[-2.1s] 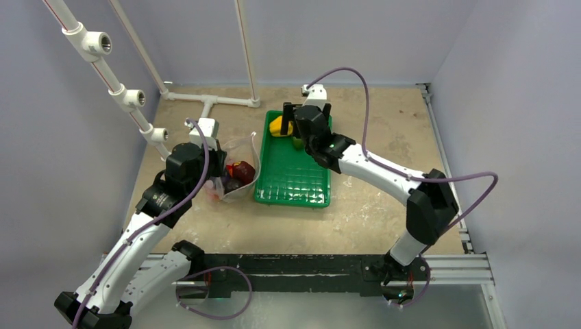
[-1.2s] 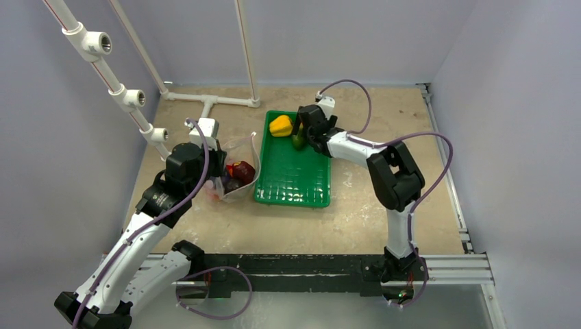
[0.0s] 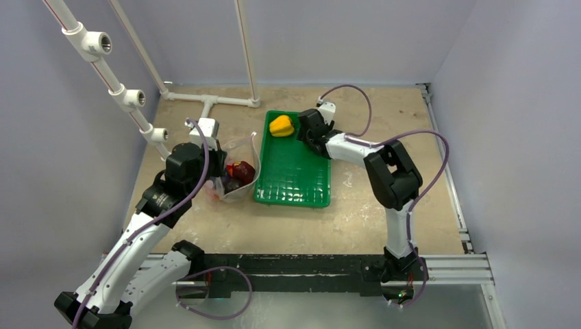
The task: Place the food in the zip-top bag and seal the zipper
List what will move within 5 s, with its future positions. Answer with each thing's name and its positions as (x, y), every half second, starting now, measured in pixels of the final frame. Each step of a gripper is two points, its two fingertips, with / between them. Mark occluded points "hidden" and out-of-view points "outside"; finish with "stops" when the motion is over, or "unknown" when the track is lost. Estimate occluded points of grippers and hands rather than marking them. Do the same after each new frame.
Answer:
orange-green mango: (304, 136) (302, 122) (299, 108) (279, 124) (255, 149) (240, 160) (239, 157) (246, 172) stops
robot's right gripper: (304, 132)/(318, 136) (304, 120)/(319, 123) (295, 113)/(310, 112) (273, 135)/(285, 127) (251, 163)/(261, 152) (236, 169)/(249, 162) (233, 164)/(250, 157) (232, 163)/(251, 156) (250, 141)/(273, 137) (280, 118)/(306, 117) (279, 114)/(304, 112)

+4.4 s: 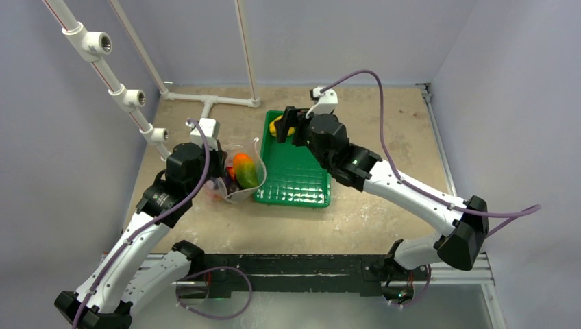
yellow bell pepper: (281, 126) (281, 126) (281, 126) (281, 126) (281, 126) (281, 126) (281, 126) (283, 128) (289, 127) (296, 117) (292, 119)
robot's right gripper: (276, 122)/(301, 121) (277, 117)/(303, 114) (282, 111)/(306, 113) (278, 108)/(299, 117) (277, 115)/(294, 129) (279, 121)/(294, 137) (279, 119)/(292, 134) (281, 122)/(291, 134) (289, 123)/(300, 134) (296, 114)/(310, 121) (289, 120)/(305, 118)

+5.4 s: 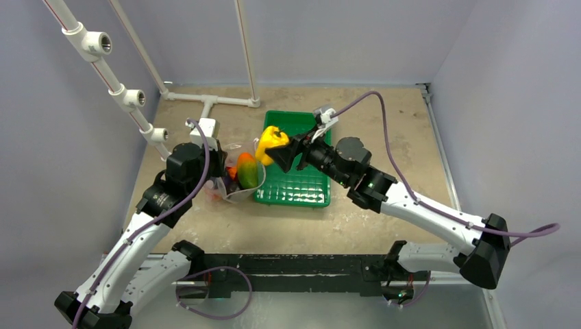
orange-green mango: (247, 170) (247, 170) (248, 171) (249, 170) (249, 170) (250, 170) (251, 169) (256, 166) (265, 164) (270, 159) (257, 164)
yellow bell pepper: (271, 145) (243, 161) (236, 169) (234, 178) (234, 178) (235, 178) (237, 178) (241, 179) (249, 178) (249, 172) (239, 176)
clear zip-top bag: (234, 172) (234, 172) (234, 173) (235, 173) (235, 173) (235, 173) (237, 174) (243, 174) (254, 175) (260, 173) (254, 172)
green plastic tray: (293, 160) (293, 160) (293, 160) (293, 160) (293, 160) (293, 160) (293, 160) (294, 160) (305, 159) (317, 158) (317, 158)
robot's left gripper: (226, 152)/(226, 152) (226, 152)/(226, 152) (225, 152)/(225, 152) (225, 152)/(225, 152) (225, 152)/(225, 152) (225, 152)/(225, 152) (225, 152)/(225, 152) (227, 154)/(227, 154) (235, 158)/(235, 158) (229, 150)/(229, 150) (227, 165)/(227, 165)
robot's right gripper: (267, 149)/(283, 139) (235, 166)/(252, 154) (228, 173)/(250, 158) (233, 160)/(257, 147) (246, 160)/(270, 155) (258, 174)/(271, 173) (267, 171)/(267, 171) (275, 163)/(275, 163) (291, 158)/(291, 158) (287, 144)/(287, 144) (268, 156)/(268, 156)

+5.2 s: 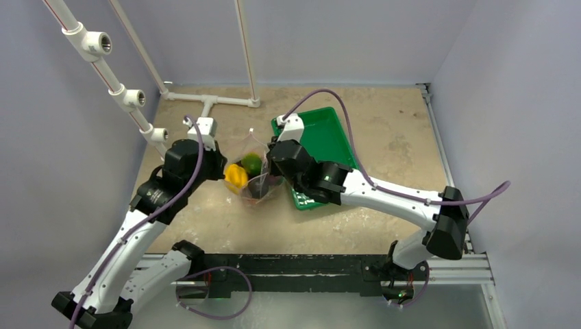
orange-green mango: (252, 165) (252, 157) (249, 156) (252, 161) (257, 167) (259, 172) (260, 176) (257, 184) (255, 189) stops
yellow bell pepper: (236, 177) (239, 169) (236, 169) (236, 171) (238, 174) (240, 178) (241, 182) (238, 189) (236, 195) stops
clear zip-top bag: (251, 172) (254, 168) (250, 167) (247, 173) (244, 179) (245, 182) (245, 187) (241, 195) (238, 200) stops
dark red fruit: (257, 186) (256, 180) (252, 178) (249, 185) (247, 192) (250, 193) (250, 196) (246, 204) (242, 210) stops
robot's left gripper: (225, 159)/(225, 159) (223, 149)/(223, 149) (226, 144)/(226, 144) (236, 140)/(236, 140) (243, 144)/(243, 144) (243, 150)/(243, 150) (241, 158)/(241, 158) (239, 166)/(239, 166) stops
robot's right gripper: (268, 153)/(268, 153) (267, 141)/(267, 141) (260, 148)/(260, 148) (248, 169)/(248, 169) (246, 170)/(260, 168) (266, 168)/(282, 161) (286, 168)/(302, 152) (275, 194)/(285, 172) (262, 208)/(267, 185) (261, 203)/(266, 184) (259, 202)/(262, 187)

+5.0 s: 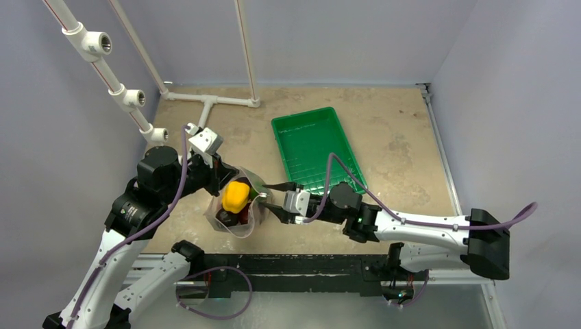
orange-green mango: (255, 191) (254, 191) (254, 192) (256, 198) (267, 210) (274, 217) (276, 219) stops
yellow bell pepper: (235, 196) (235, 196) (234, 196) (233, 195) (238, 200) (241, 208) (243, 210) stops
clear zip-top bag: (238, 202) (238, 202) (237, 202) (238, 205) (248, 217) (251, 224) (252, 226) stops
dark red fruit: (241, 212) (241, 212) (242, 213) (244, 216) (251, 227) (258, 234) (260, 236) stops
robot's left gripper: (239, 170)/(239, 170) (239, 171)/(239, 171) (236, 171)/(236, 171) (225, 162)/(232, 167) (242, 172)/(249, 188) (255, 186)/(257, 198) (259, 198)/(259, 206) (261, 203)/(261, 208) stops
robot's right gripper: (259, 202)/(262, 187) (260, 192)/(260, 190) (258, 191)/(258, 191) (259, 191)/(259, 191) (254, 192)/(254, 192) (255, 199)/(255, 199) (255, 202)/(255, 202) stops

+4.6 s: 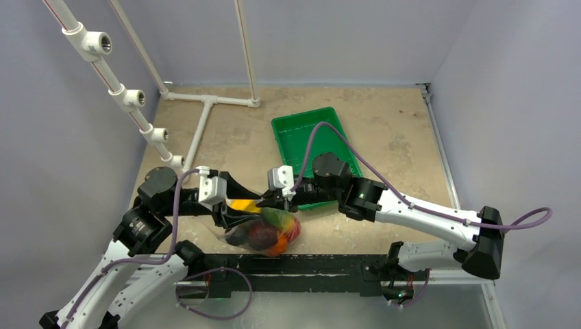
robot's right gripper: (255, 205)/(255, 205) (255, 204)/(255, 204) (255, 209)/(255, 209) (256, 209)/(256, 209) (256, 210)/(256, 209) (258, 211)/(258, 209) (261, 214)/(260, 206) (259, 210)/(259, 210) (258, 210)/(258, 210) (259, 210)/(259, 210) (267, 200)/(267, 200)

